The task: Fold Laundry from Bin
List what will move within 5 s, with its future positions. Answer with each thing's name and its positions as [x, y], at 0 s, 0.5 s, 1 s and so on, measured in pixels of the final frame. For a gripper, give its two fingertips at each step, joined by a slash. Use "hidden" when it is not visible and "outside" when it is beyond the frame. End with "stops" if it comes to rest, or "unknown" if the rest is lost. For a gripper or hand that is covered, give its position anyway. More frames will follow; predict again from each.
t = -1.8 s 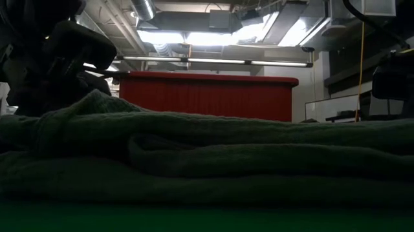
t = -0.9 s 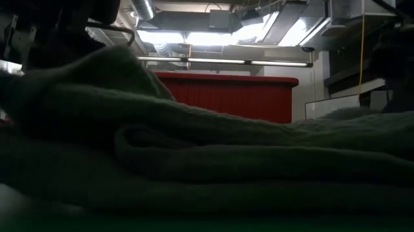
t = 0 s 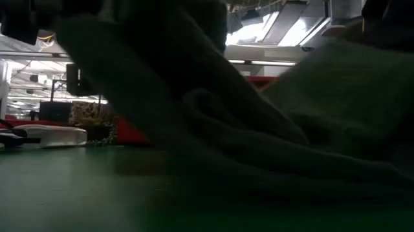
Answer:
folded green garment: [249, 105] [291, 85] [277, 66] [271, 81] [265, 96] [267, 102] [272, 107] [274, 111] [273, 113] [270, 114] [264, 113]
left gripper: [149, 6]/[146, 21] [207, 8]/[206, 19] [217, 19]/[215, 29] [210, 48]/[208, 56] [204, 76]/[200, 83] [200, 88]/[196, 95] [196, 95]/[191, 104] [189, 103]/[183, 114] [181, 111]/[176, 123] [175, 113]/[171, 124] [170, 111]/[166, 119]
right gripper: [336, 42]/[340, 52] [320, 18]/[323, 27] [299, 16]/[302, 24] [295, 36]/[299, 42] [292, 55]/[296, 61] [302, 62]/[306, 67] [316, 77]/[321, 82] [334, 90]/[341, 98] [355, 97]/[365, 111] [354, 98]/[366, 112] [339, 96]/[350, 104]

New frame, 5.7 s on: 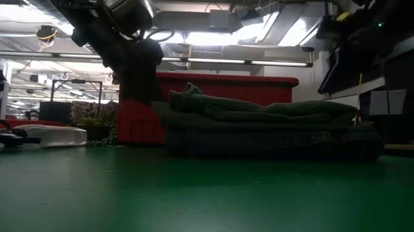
folded green garment: [256, 112] [256, 112] [255, 112] [259, 112] [263, 112] [268, 112] [270, 113] stops
left gripper: [163, 108]/[159, 113] [163, 108]/[159, 113] [163, 108]/[159, 113] [167, 103]/[163, 109] [172, 97]/[168, 105] [177, 87]/[173, 97] [188, 70]/[181, 82] [197, 82]/[189, 91] [206, 94]/[198, 101] [212, 103]/[204, 108] [208, 102]/[200, 107]
right gripper: [318, 92]/[328, 94] [318, 105]/[325, 107] [317, 108]/[322, 110] [318, 104]/[322, 105] [320, 99]/[325, 100] [322, 95]/[328, 97] [323, 96]/[332, 99] [323, 98]/[332, 100] [322, 99]/[332, 102] [323, 102]/[334, 105] [329, 110]/[342, 113]

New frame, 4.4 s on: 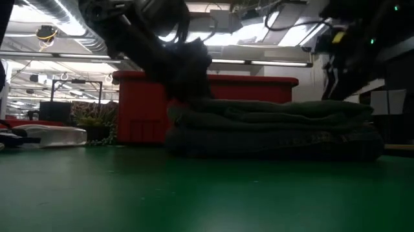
left gripper: [213, 103]/[204, 108] [209, 102]/[201, 107] [218, 76]/[211, 83] [224, 89]/[217, 97] [224, 111]/[216, 117] [235, 76]/[228, 83] [230, 68]/[222, 74] [208, 100]/[201, 103] [200, 106]/[193, 110] [217, 81]/[210, 87] [215, 36]/[209, 43]
right gripper: [322, 100]/[332, 103] [327, 108]/[340, 111] [317, 98]/[327, 100] [319, 107]/[329, 110] [328, 122]/[339, 125] [309, 92]/[318, 97] [293, 70]/[297, 78] [299, 104]/[302, 110] [308, 121]/[316, 124] [303, 113]/[310, 116] [298, 106]/[303, 111]

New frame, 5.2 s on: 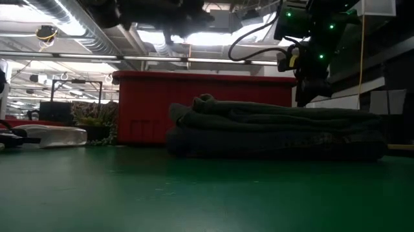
khaki trousers: hidden hidden hidden hidden hidden hidden hidden hidden hidden [213, 72] [217, 58]
left gripper: [214, 18]/[208, 25] [189, 30]/[182, 34] [168, 64]/[161, 65] [161, 83]/[154, 85] [158, 93]/[151, 95] [165, 92]/[157, 93] [165, 88]/[162, 90] [180, 69]/[177, 70] [195, 50]/[192, 51] [204, 39]/[201, 40] outside
right gripper: [296, 103]/[300, 109] [289, 104]/[293, 109] [283, 103]/[286, 106] [281, 102]/[285, 105] [281, 102]/[285, 105] [281, 102]/[285, 105] [281, 102]/[285, 105] [281, 102]/[285, 105] [281, 102]/[285, 106] [279, 85]/[289, 86] [274, 42]/[300, 39]

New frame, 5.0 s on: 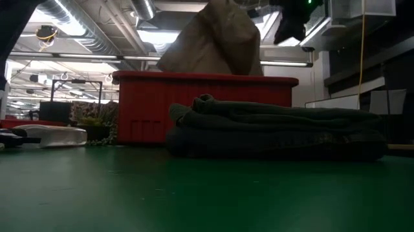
khaki trousers: [217, 58] [223, 52] [223, 52] [223, 52] [223, 52] [223, 52] [224, 50] [226, 46] [228, 42] [235, 38] [245, 34]
right gripper: [274, 44]/[300, 41] [275, 13]/[300, 10] [277, 29]/[291, 26] [280, 56]/[284, 57] [278, 75]/[282, 76] [272, 77]/[277, 79] [271, 69]/[275, 70] [275, 50]/[278, 52] [278, 32]/[281, 34] outside outside

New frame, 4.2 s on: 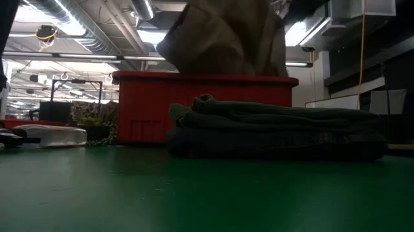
khaki trousers: [229, 40] [240, 36] [250, 32] [256, 32] [254, 43] [294, 54] [257, 82] [239, 107] [234, 119] stops
left gripper: outside outside outside outside outside outside outside [135, 100]/[130, 100] [130, 95]/[125, 95] [128, 91]/[124, 91] [135, 88]/[131, 87]
right gripper: [279, 23]/[283, 25] outside outside outside outside outside [285, 10]/[289, 12] [285, 40]/[289, 41] [277, 64]/[281, 65] [264, 69]/[268, 70] [261, 67]/[265, 70]

